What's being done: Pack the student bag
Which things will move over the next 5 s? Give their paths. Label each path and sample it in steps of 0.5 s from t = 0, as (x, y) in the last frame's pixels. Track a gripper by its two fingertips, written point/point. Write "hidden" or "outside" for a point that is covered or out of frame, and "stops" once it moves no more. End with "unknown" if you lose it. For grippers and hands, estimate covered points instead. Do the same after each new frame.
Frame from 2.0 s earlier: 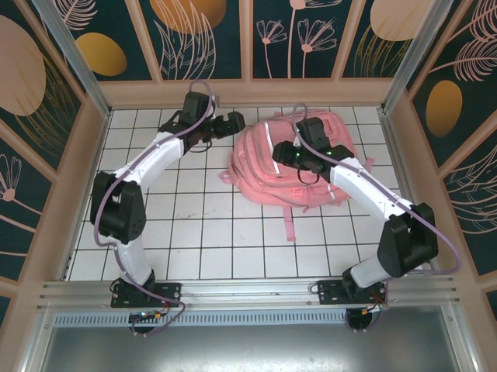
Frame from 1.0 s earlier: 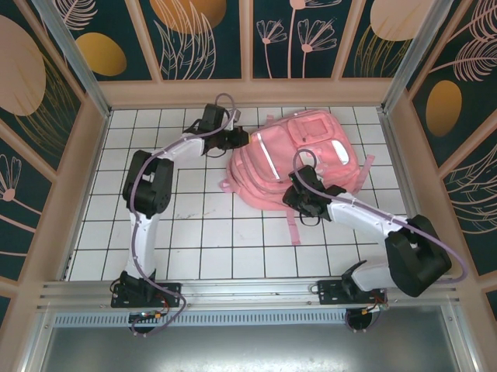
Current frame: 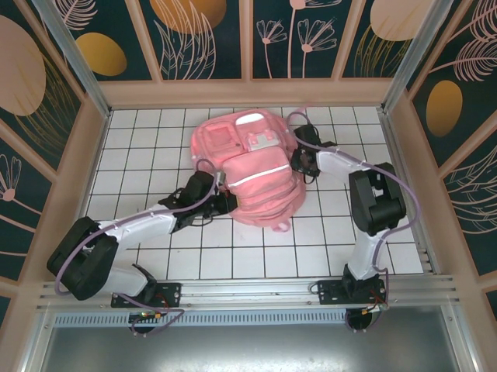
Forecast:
pink backpack: (252, 164) (239, 169) (239, 169) (239, 169) (239, 169) (242, 164) (244, 158) (248, 154) (251, 150) stops
robot's left gripper: (237, 202)/(237, 202) (279, 200)/(279, 200) (286, 175)/(295, 170) (218, 176)/(234, 165) (188, 210)/(203, 198) (198, 213)/(210, 203) (214, 193)/(214, 192) (219, 181)/(219, 181) stops
robot's right gripper: (296, 165)/(305, 168) (283, 135)/(293, 138) (307, 141)/(317, 146) (283, 174)/(292, 179) (253, 201)/(263, 204) (259, 189)/(269, 191) (259, 184)/(269, 185) (241, 201)/(251, 200) (240, 198)/(247, 197) (236, 195)/(244, 193) (240, 192)/(240, 192)

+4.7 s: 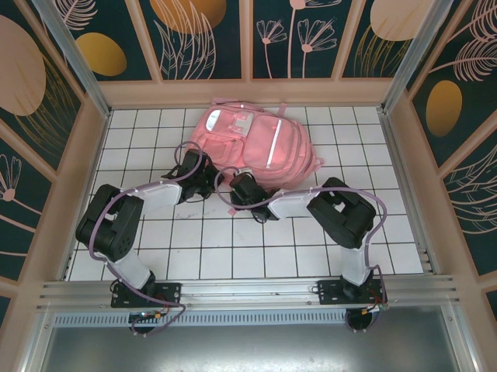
robot's left gripper: (222, 179)/(222, 179) (221, 179)/(222, 178) (218, 177)/(218, 177) (210, 175)/(210, 175) (214, 176)/(214, 176) (215, 174)/(215, 174) (217, 172)/(217, 172) (217, 171)/(217, 171) (216, 171)/(216, 171) (208, 172)/(208, 171) (195, 176)/(204, 166)
robot's right gripper: (236, 195)/(244, 193) (241, 192)/(241, 192) (259, 192)/(259, 192) (273, 198)/(274, 198) (239, 191)/(244, 190) (226, 191)/(232, 191) (227, 188)/(233, 189) (228, 184)/(228, 184) (237, 187)/(237, 187) (270, 197)/(270, 197) (270, 198)/(270, 198)

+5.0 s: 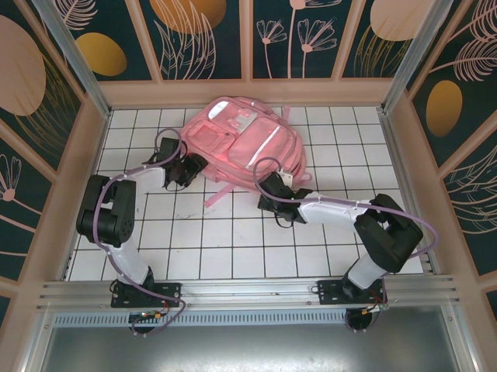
pink backpack: (245, 144) (242, 145) (241, 146) (237, 149) (230, 151) (222, 151) (215, 150) (215, 150) (216, 151) stops
robot's left gripper: (195, 176)/(204, 165) (229, 195)/(238, 186) (250, 188)/(251, 187) (239, 189)/(239, 189) (202, 188)/(202, 188) (170, 180)/(173, 176) (164, 189)/(171, 179) (191, 199)/(197, 189) (196, 195)/(196, 195) (187, 194)/(187, 194) (192, 194)/(192, 194)
robot's right gripper: (270, 198)/(270, 198) (262, 200)/(262, 201) (258, 201)/(259, 201) (273, 195)/(274, 196) (274, 188)/(275, 188) (239, 196)/(240, 196) (208, 203)/(209, 202) (207, 203)/(208, 203) (213, 203)/(213, 203) (256, 179)/(257, 179) (266, 171)/(267, 171)

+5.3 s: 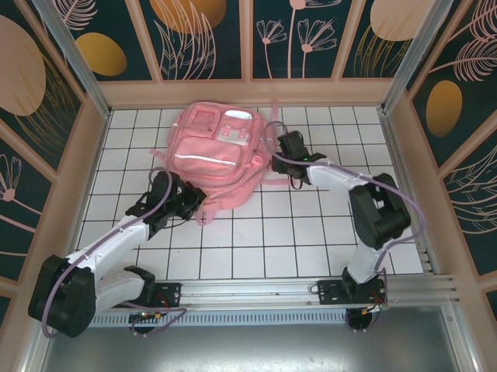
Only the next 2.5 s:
robot's left gripper: (205, 196)/(205, 196) (244, 193)/(255, 182) (191, 161)/(215, 146) (128, 174)/(155, 164) (122, 178)/(149, 168) (130, 172)/(158, 167)
robot's right gripper: (277, 161)/(287, 162) (300, 149)/(328, 155) (329, 167)/(358, 175) (348, 173)/(374, 184) (346, 164)/(372, 173) (340, 166)/(366, 172)

